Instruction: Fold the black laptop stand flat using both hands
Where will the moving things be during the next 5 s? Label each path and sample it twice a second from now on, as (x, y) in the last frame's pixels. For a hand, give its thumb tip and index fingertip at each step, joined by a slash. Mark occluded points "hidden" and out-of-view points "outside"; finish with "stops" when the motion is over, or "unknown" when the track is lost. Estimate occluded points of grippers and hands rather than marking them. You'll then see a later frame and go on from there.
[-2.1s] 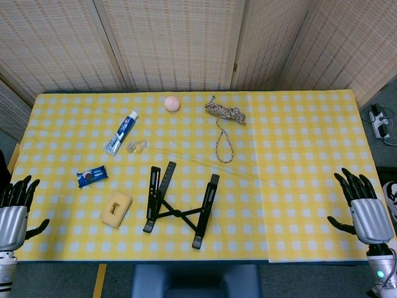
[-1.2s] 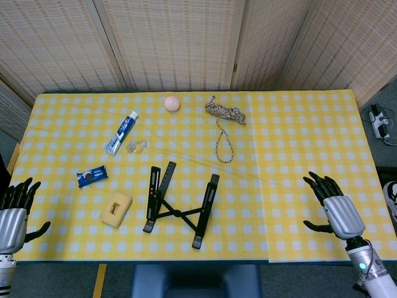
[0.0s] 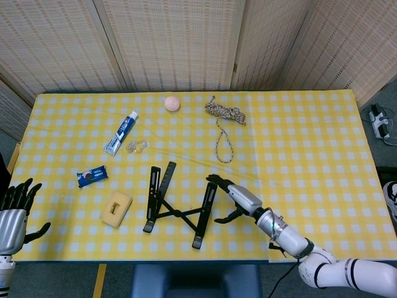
black folding laptop stand: (179, 204) (177, 202) (175, 198) (173, 195) (173, 197) stops
left robot hand: (50, 223)/(42, 184) (51, 223)/(43, 184) (64, 218)/(58, 178) (87, 209)/(84, 169) (107, 212)/(107, 176) (122, 218)/(125, 193) (137, 218)/(140, 203) (146, 218)/(148, 206) (148, 216)/(150, 207) stops
right robot hand: (215, 220)/(206, 178) (205, 210)/(193, 171) (203, 206)/(188, 165) (202, 206)/(186, 164) (202, 223)/(183, 180) (205, 239)/(183, 195) (207, 239)/(186, 195) stops

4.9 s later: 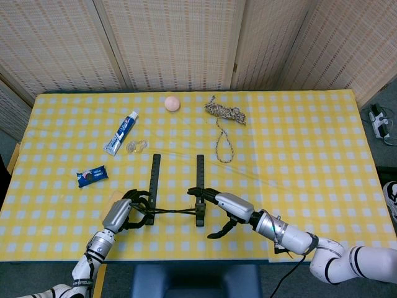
right robot hand: (208, 237)/(187, 192) (208, 237)/(187, 193) (208, 238)/(188, 194) (208, 238)/(187, 194) (208, 238)/(187, 194) (209, 238)/(189, 194) (209, 238)/(190, 194) (204, 238)/(185, 194) (197, 232)/(182, 194) (198, 231)/(184, 200) (198, 234)/(184, 208)

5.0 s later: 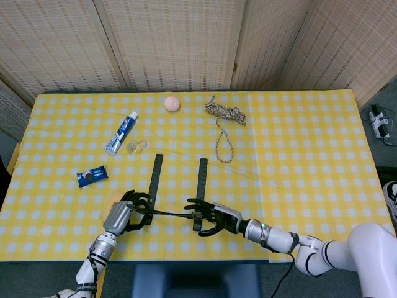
black folding laptop stand: (174, 201) (174, 202) (174, 202) (174, 200) (176, 196) (178, 194) stops
left robot hand: (147, 215)/(149, 208) (148, 217)/(152, 198) (143, 221)/(147, 191) (139, 219)/(143, 187) (133, 212)/(135, 179) (128, 199)/(134, 167) (140, 186)/(153, 159) (144, 183)/(158, 154) (145, 184)/(159, 154) (148, 185)/(162, 155) (150, 186)/(163, 155)
right robot hand: (198, 234)/(184, 208) (198, 236)/(182, 202) (191, 225)/(178, 187) (190, 202)/(186, 161) (197, 177)/(203, 132) (207, 189)/(205, 141) (220, 209)/(203, 168) (225, 208)/(205, 179) (224, 206)/(208, 187) (224, 205)/(208, 189) (218, 205)/(203, 189)

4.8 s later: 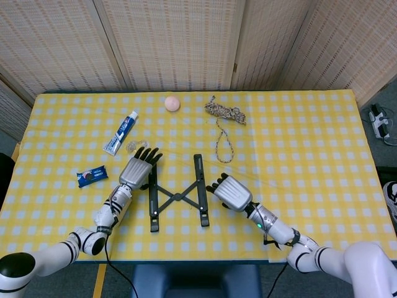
black folding laptop stand: (178, 194) (180, 195) (179, 195) (178, 197) (177, 201) stops
left robot hand: (149, 186)/(163, 155) (151, 187)/(163, 155) (152, 189)/(164, 157) (154, 192)/(167, 160) (159, 195)/(171, 163) (154, 194)/(166, 160) (141, 191)/(149, 155) (131, 189)/(137, 152) (127, 188)/(132, 151) stops
right robot hand: (223, 204)/(207, 189) (211, 206)/(199, 191) (204, 208)/(192, 193) (197, 212)/(185, 198) (191, 216)/(178, 204) (187, 217)/(169, 205) (182, 216)/(165, 208) (177, 215)/(161, 211) (173, 216)/(156, 211) stops

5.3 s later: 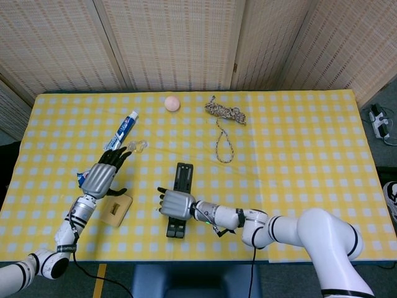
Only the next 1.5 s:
left robot hand: (127, 189)/(131, 153) (119, 185)/(122, 148) (91, 185)/(88, 147) (66, 199)/(58, 161)
right robot hand: (175, 216)/(159, 210) (183, 212)/(164, 200) (232, 200)/(210, 168) (291, 199)/(287, 158)

